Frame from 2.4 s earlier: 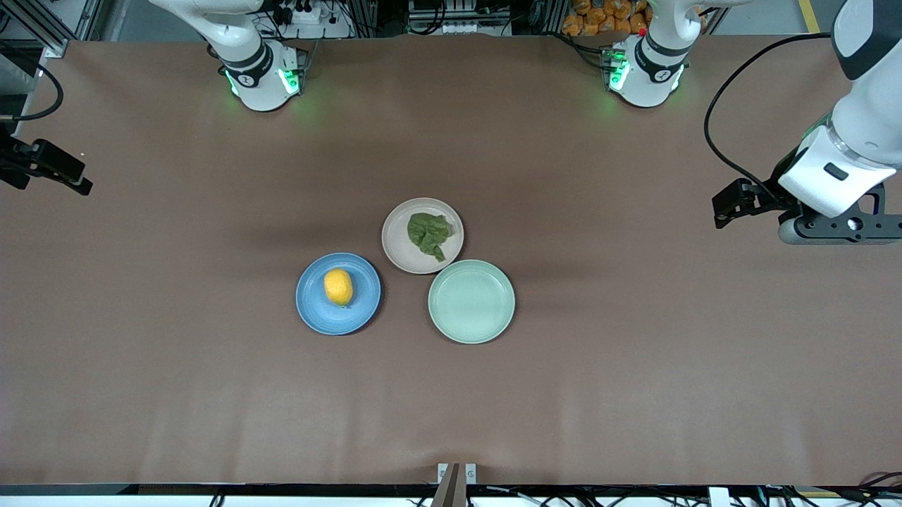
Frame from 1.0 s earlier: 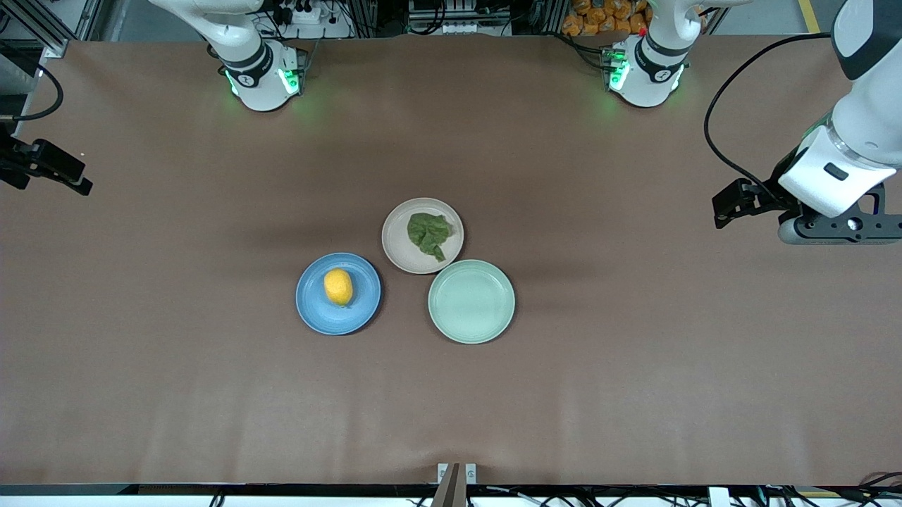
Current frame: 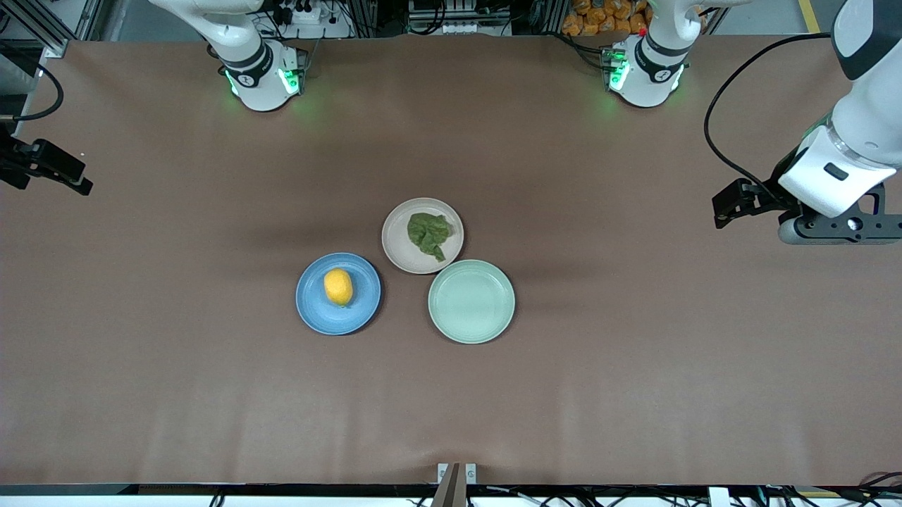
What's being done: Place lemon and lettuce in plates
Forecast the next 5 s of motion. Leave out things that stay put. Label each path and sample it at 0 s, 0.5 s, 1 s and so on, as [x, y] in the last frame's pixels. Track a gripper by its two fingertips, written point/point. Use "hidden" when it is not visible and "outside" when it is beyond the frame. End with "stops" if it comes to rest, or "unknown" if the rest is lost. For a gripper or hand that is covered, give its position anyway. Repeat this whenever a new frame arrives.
robot's left gripper: [719, 224]/[778, 224] [719, 224]/[778, 224] [720, 224]/[778, 224] [720, 224]/[778, 224] [720, 224]/[778, 224] [720, 224]/[779, 224] [722, 225]/[780, 225] [733, 228]/[792, 226] [744, 230]/[802, 227] stops

